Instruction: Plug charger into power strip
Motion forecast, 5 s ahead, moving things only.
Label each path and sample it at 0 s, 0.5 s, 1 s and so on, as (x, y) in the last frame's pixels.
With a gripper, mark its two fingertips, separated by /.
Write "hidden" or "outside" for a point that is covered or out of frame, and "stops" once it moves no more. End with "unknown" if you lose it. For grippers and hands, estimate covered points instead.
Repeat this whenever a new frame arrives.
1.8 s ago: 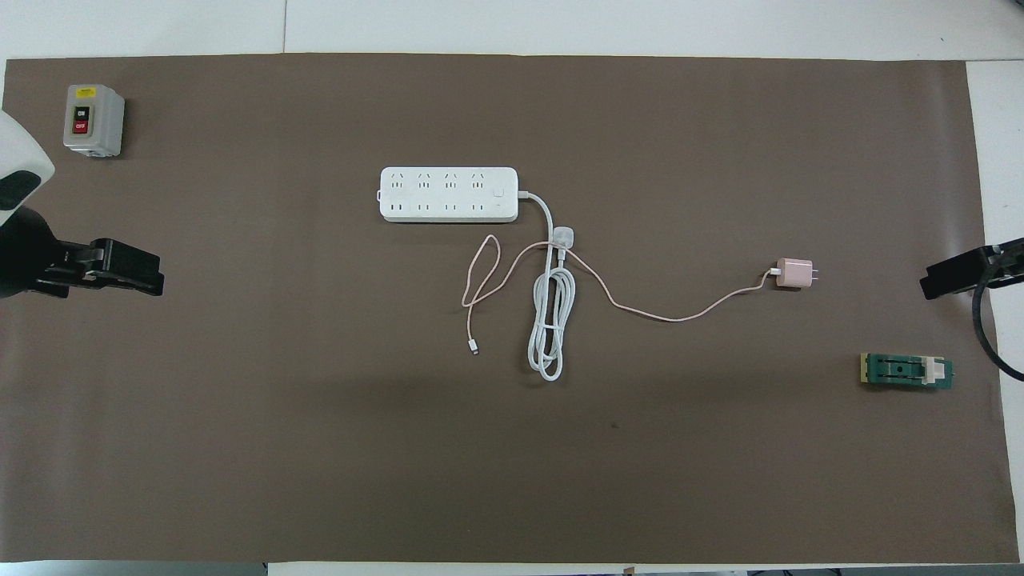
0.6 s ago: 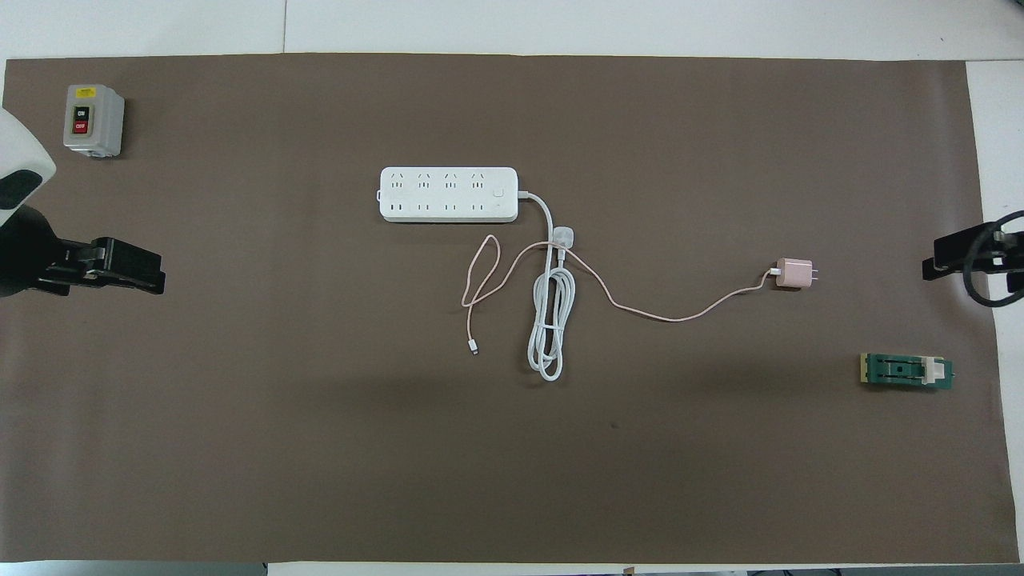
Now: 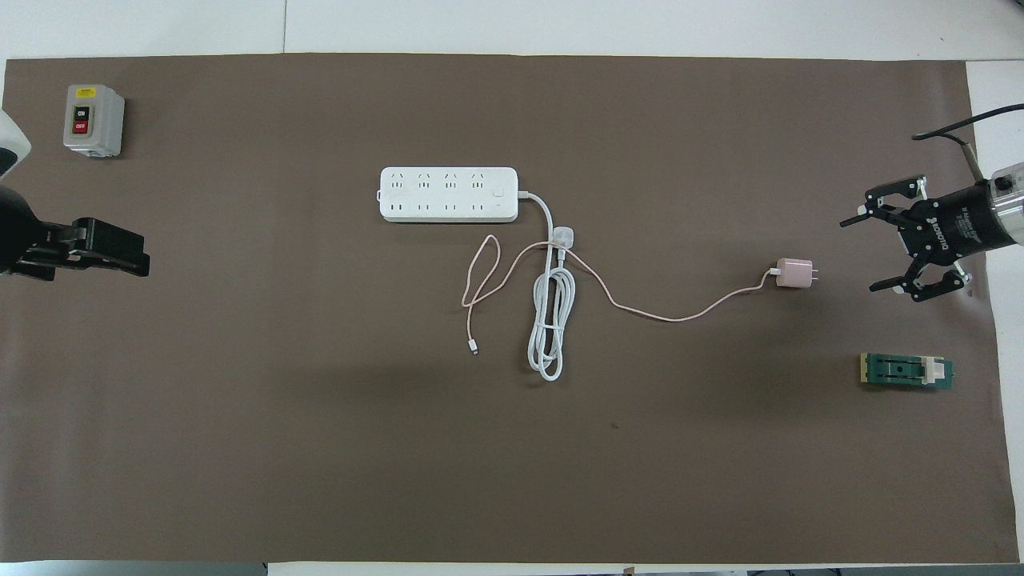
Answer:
pink charger with cable: (795, 274) (795, 274) (795, 274) (795, 274) (795, 274) (794, 275) (750, 237) (639, 207) (550, 208) (502, 209) (497, 198)
robot's left gripper: (139, 266)/(49, 271) (210, 236)/(131, 238) (299, 219)/(244, 227) (385, 168)/(365, 193) (447, 180)/(446, 203) (470, 194)/(474, 220) (498, 199)/(502, 226) (500, 200)/(505, 226) (497, 197)/(501, 221) (490, 189)/(491, 210) (490, 194)/(492, 215)
robot's right gripper: (869, 284)/(842, 225) (828, 288)/(815, 232) (799, 312)/(787, 259) (797, 305)/(789, 252) (795, 304)/(788, 256) (791, 290)/(787, 262) (758, 255)/(754, 224) (638, 226)/(633, 191) (552, 228)/(547, 193) (503, 228)/(499, 193) (499, 217)/(496, 182)

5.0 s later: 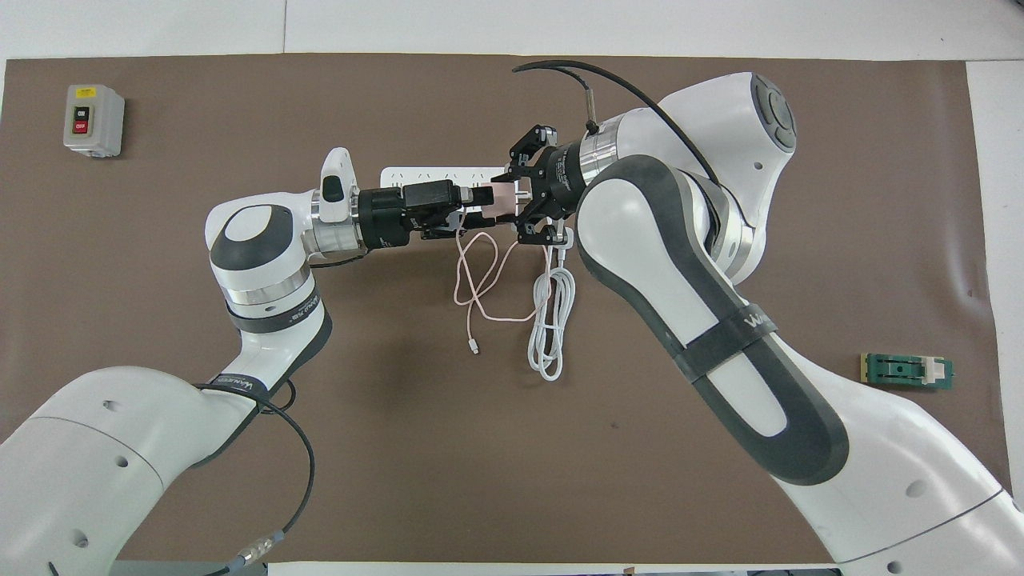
pink charger with cable: (498, 198) (495, 194) (495, 193) (491, 191) (466, 188) (394, 198) (286, 218) (194, 226) (155, 220) (179, 217) (295, 190)
robot's left gripper: (490, 193)/(492, 215) (488, 194)/(491, 216) (497, 194)/(499, 207) (499, 196)/(500, 203) (476, 192)/(474, 197) (406, 202)/(396, 207) (275, 230)/(257, 235) (197, 230)/(175, 234) (157, 225)/(132, 233) (188, 208)/(165, 224) (322, 176)/(311, 197)
robot's right gripper: (500, 218)/(497, 184) (497, 214)/(493, 179) (499, 212)/(495, 178) (500, 214)/(496, 176) (550, 203)/(548, 135) (676, 197)/(667, 124) (778, 231)/(737, 168) (888, 226)/(816, 200) (973, 229)/(890, 236) (1009, 254)/(922, 266) (1022, 254)/(934, 266)

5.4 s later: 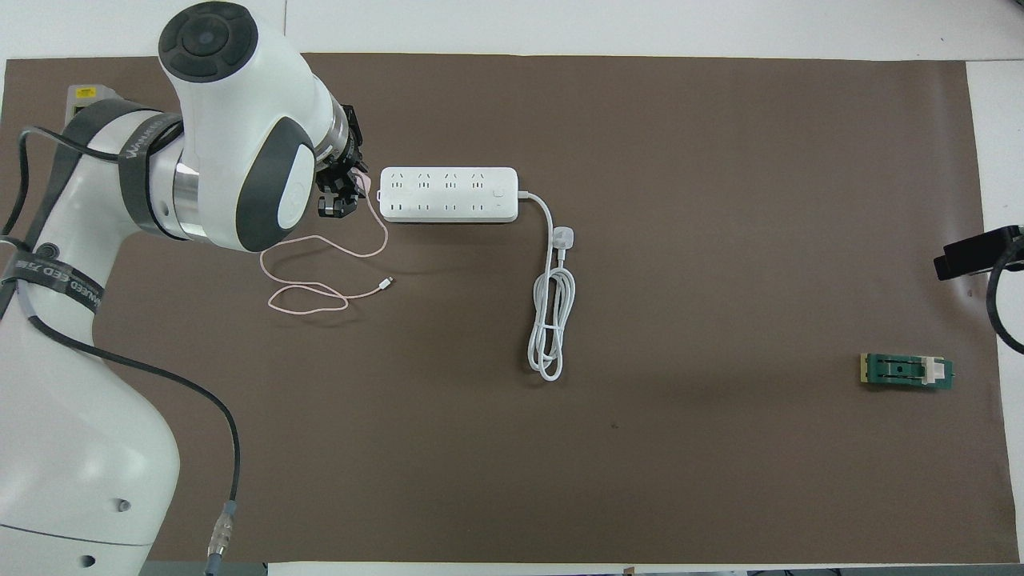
pink charger with cable: (358, 182) hidden hidden hidden hidden hidden hidden hidden hidden hidden (392, 202)
robot's left gripper: (358, 171)/(356, 192) (387, 178)/(389, 198) (397, 190)/(400, 209) (393, 192)/(395, 211) (392, 191)/(395, 210) (398, 192)/(400, 211) (399, 194)/(402, 212) (399, 193)/(402, 212) (400, 194)/(402, 212) (399, 191)/(401, 212) (371, 139)/(368, 198)

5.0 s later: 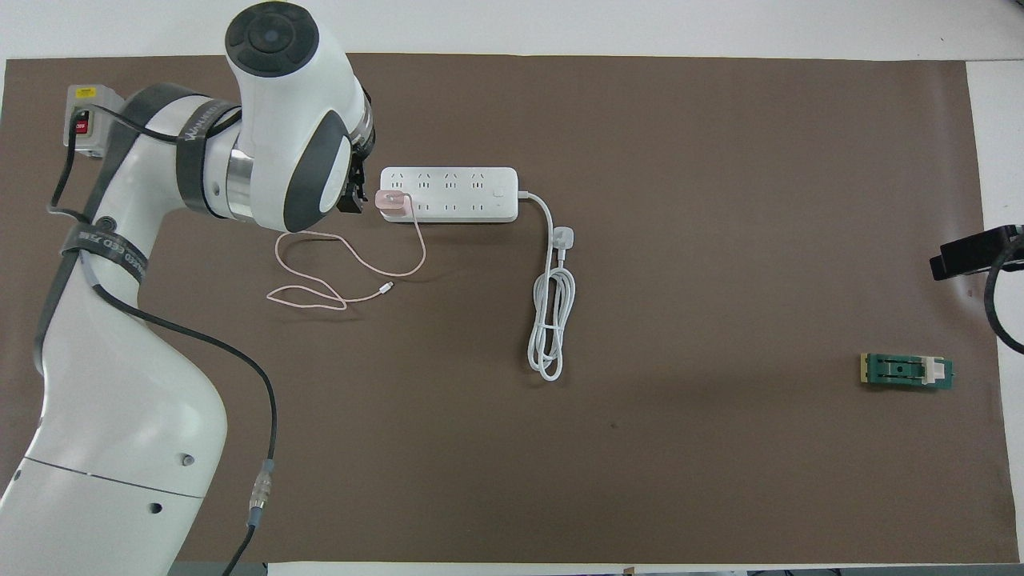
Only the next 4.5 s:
robot's left gripper: (368, 136)/(364, 196) (218, 106)/(180, 169) (84, 116)/(13, 163) outside (102, 228)/(14, 251) (134, 245)/(43, 255) (137, 251)/(43, 258) (129, 254)/(33, 261) (131, 254)/(35, 262) unknown

